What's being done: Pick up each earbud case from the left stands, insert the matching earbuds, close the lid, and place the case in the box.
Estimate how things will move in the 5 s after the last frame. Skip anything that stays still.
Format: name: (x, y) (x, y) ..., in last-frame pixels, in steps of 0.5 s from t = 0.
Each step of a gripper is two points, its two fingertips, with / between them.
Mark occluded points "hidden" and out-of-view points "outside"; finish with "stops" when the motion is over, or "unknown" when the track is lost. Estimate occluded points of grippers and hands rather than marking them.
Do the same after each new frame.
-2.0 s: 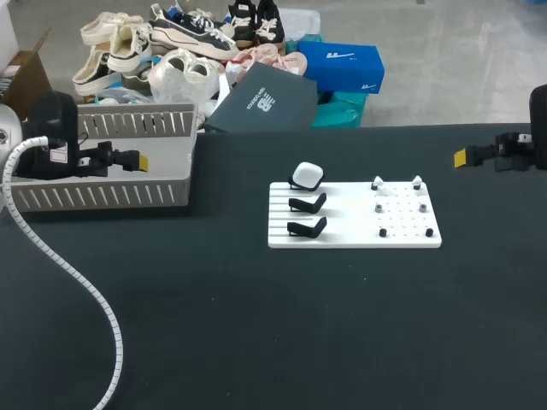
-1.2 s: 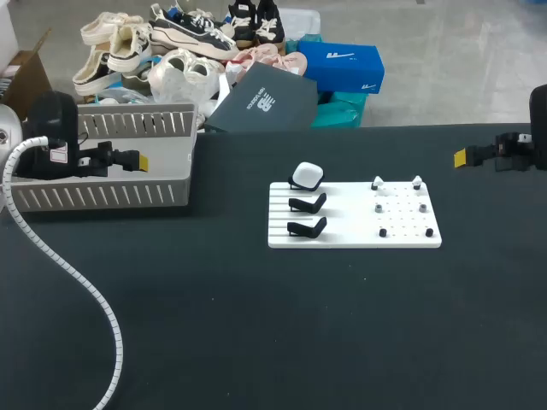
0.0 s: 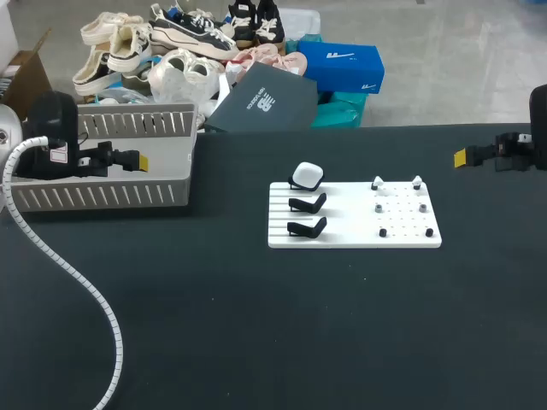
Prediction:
robot's left gripper: (107, 172)/(146, 166) (107, 172)/(146, 166) (107, 172)/(146, 166) (123, 160)/(159, 167) (151, 145)/(172, 171) (176, 135)/(188, 169) (204, 127)/(210, 164) (235, 136)/(243, 167) (263, 150)/(267, 169) (277, 157)/(280, 175) (284, 163)/(286, 179)

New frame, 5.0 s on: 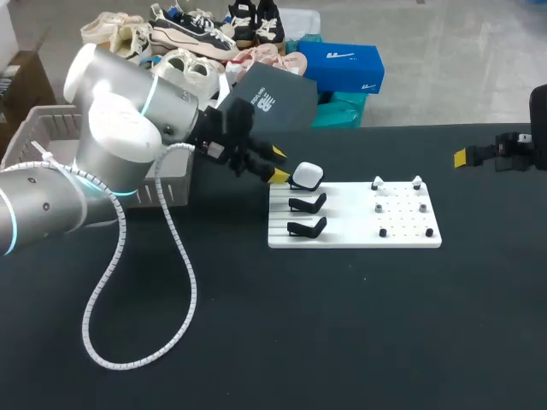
white earbud case: (308, 175) (308, 175) (308, 175) (308, 175) (308, 175) (308, 173) (305, 167) (299, 167) (292, 167) (299, 169) (305, 172)
robot's left gripper: (284, 163)/(286, 179) (289, 167)/(291, 181) (294, 169)/(297, 184) (299, 170)/(302, 184) (301, 174)/(303, 184) (303, 175)/(305, 183) (300, 163)/(302, 171) (285, 151)/(284, 160) (289, 166)/(288, 177) (301, 173)/(303, 185) (302, 172)/(305, 184)

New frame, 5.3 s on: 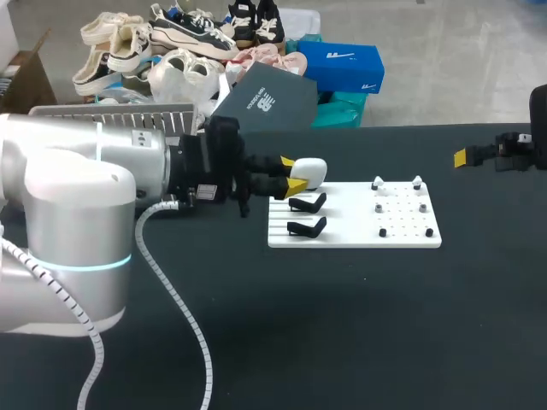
white earbud case: (309, 173) (313, 176) (318, 179) (329, 175) (335, 174) (336, 179) (340, 184) (343, 187) stops
robot's left gripper: (301, 172)/(305, 184) (301, 172)/(305, 184) (312, 178)/(315, 190) (325, 172)/(327, 184) (330, 174)/(331, 184) (333, 179)/(333, 189) (336, 185)/(337, 195) stops
robot's right gripper: (459, 163)/(496, 166) (459, 163)/(496, 166) (459, 163)/(496, 166) (459, 163)/(496, 166) (459, 163)/(496, 166) (443, 171)/(479, 166) (418, 186)/(453, 173) (396, 201)/(431, 187) (370, 203)/(405, 189) (353, 200)/(387, 187) (353, 198)/(388, 186)

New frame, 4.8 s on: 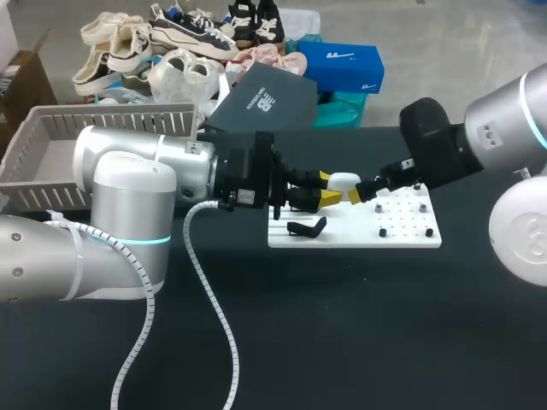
robot's right gripper: (354, 199)/(389, 186) (353, 197)/(388, 185) (351, 196)/(386, 184) (351, 195)/(387, 184) (350, 193)/(386, 182) (349, 183)/(386, 171) (374, 155)/(411, 138) (406, 169)/(446, 147) (413, 174)/(436, 160) (408, 182)/(433, 169) (409, 185)/(429, 174)

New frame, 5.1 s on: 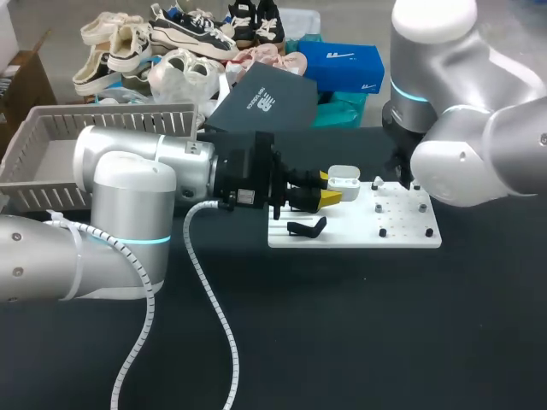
white earbud: (417, 182) hidden hidden hidden hidden hidden (417, 154) hidden (368, 168) (368, 171) (377, 174)
robot's right gripper: (409, 185)/(429, 174) (411, 185)/(429, 176) (414, 184)/(426, 178) (414, 186)/(426, 179) (419, 185)/(425, 181) (419, 171)/(426, 167) (407, 147)/(414, 143) (383, 161)/(391, 157) (359, 178)/(368, 174) (358, 176)/(367, 172) (373, 179)/(383, 177)

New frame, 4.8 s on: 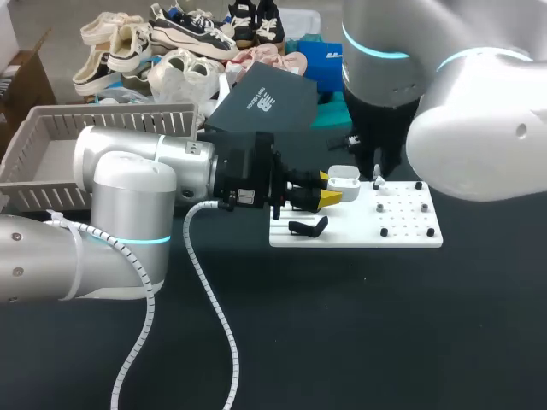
white earbud: (377, 172) (377, 177) (374, 175) (369, 172) (366, 172) (357, 168) (352, 170) (352, 172) stops
robot's right gripper: (374, 176)/(383, 173) (374, 182)/(384, 180) (374, 171)/(384, 172) (368, 174)/(377, 174) (365, 177)/(374, 177) (356, 171)/(365, 172) (351, 171)/(360, 173) (350, 174)/(360, 175) (350, 175)/(359, 176) (350, 179)/(359, 180) (350, 180)/(359, 182)

